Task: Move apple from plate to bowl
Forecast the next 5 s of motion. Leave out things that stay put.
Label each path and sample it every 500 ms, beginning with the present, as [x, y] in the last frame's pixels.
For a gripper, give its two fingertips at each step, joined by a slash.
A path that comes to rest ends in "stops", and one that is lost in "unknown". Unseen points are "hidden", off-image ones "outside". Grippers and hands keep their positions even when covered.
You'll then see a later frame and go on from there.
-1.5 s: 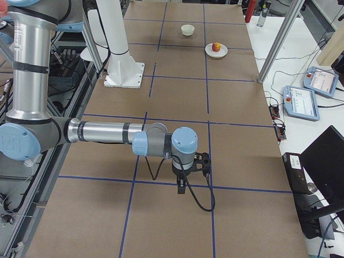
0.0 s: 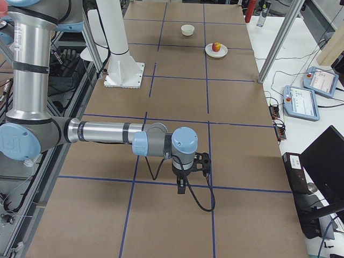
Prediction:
red and yellow apple: [216, 47] [216, 47] [216, 47] [216, 47] [216, 47] [216, 47] [216, 47] [217, 46] [219, 44] [215, 32] [208, 26]
right gripper: outside [207, 18]/[207, 14] [210, 24]/[210, 20] [214, 34]/[214, 30] [218, 44]/[218, 40] [217, 47]/[217, 43] [216, 49]/[216, 45] [217, 48]/[216, 44] [218, 46]/[217, 43] [213, 34]/[213, 31] [207, 29]/[207, 25]

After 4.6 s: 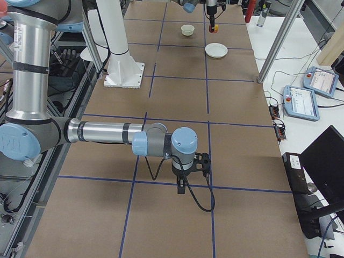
red and yellow apple: [214, 28] [207, 25] [200, 22] [194, 21] [191, 24] [189, 26] [188, 27] stops
right gripper: [212, 31]/[212, 27] [205, 28]/[205, 24] [198, 24]/[198, 21] [192, 23]/[192, 19] [189, 26]/[189, 22] [188, 27]/[188, 24] [187, 28]/[187, 24] [186, 29]/[186, 25] [188, 22]/[188, 19] [190, 16]/[190, 12] outside

